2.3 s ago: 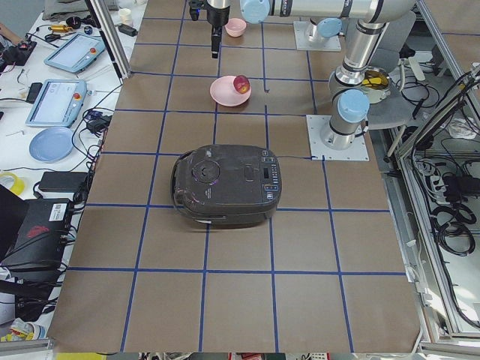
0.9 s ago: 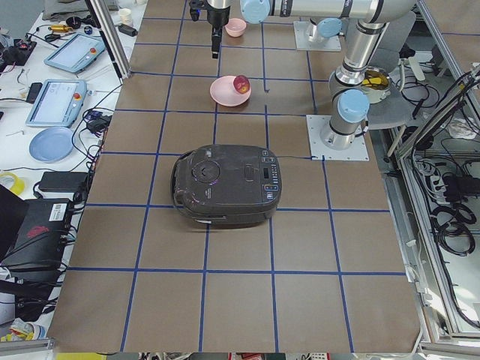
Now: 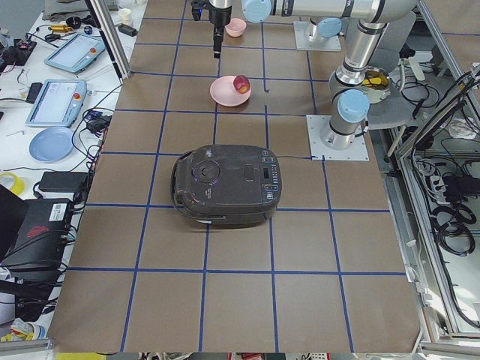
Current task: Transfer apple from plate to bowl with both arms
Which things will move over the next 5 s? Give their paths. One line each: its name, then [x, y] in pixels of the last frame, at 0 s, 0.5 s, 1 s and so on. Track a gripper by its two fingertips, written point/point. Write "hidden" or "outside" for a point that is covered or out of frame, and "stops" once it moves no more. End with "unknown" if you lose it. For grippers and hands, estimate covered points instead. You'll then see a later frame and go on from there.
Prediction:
red apple: [241, 84] [241, 84] [241, 84] [241, 84] [241, 84] [241, 84] [240, 83] [240, 82] [233, 72] [227, 61] [224, 56]
robot's left gripper: [217, 59]/[218, 45] [218, 57]/[219, 43] [219, 57]/[219, 42] [225, 65]/[222, 51] [236, 69]/[228, 57] [243, 84]/[235, 73] [247, 88]/[240, 78] [244, 87]/[238, 79] [233, 74]/[227, 66] [231, 62]/[222, 54] [232, 59]/[223, 51]
robot's right gripper: outside outside outside outside outside outside [228, 13]/[228, 4] [233, 26]/[233, 18] [235, 29]/[235, 23] [233, 28]/[233, 27] [231, 35]/[231, 34]

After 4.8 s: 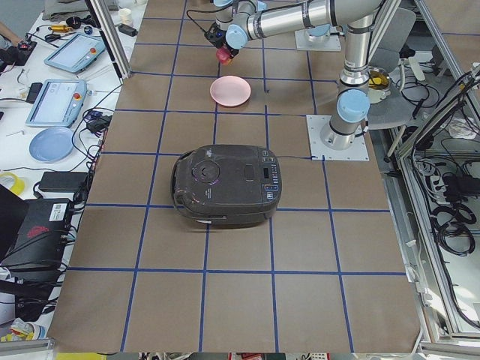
red apple: [224, 56] [225, 56] [226, 55] [231, 54] [235, 53] [238, 52] stops
robot's left gripper: [232, 59]/[223, 51] [232, 59]/[223, 51] [233, 58]/[224, 51] [238, 55]/[228, 48] [244, 50]/[234, 43] [247, 54]/[238, 49] [242, 51]/[230, 41] [227, 37]/[216, 24] [225, 24]/[217, 7] [216, 40]/[215, 23] [212, 54]/[214, 39]
robot's right gripper: [231, 29]/[231, 29] [234, 42]/[234, 41] [239, 50]/[239, 50] [232, 41]/[233, 35] [219, 6]/outside outside outside outside outside outside outside

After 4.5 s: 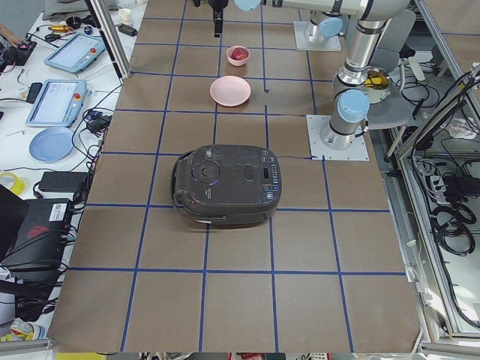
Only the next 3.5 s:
robot's left gripper: [217, 39]/[215, 22] [212, 53]/[214, 39] [213, 57]/[215, 43] stops

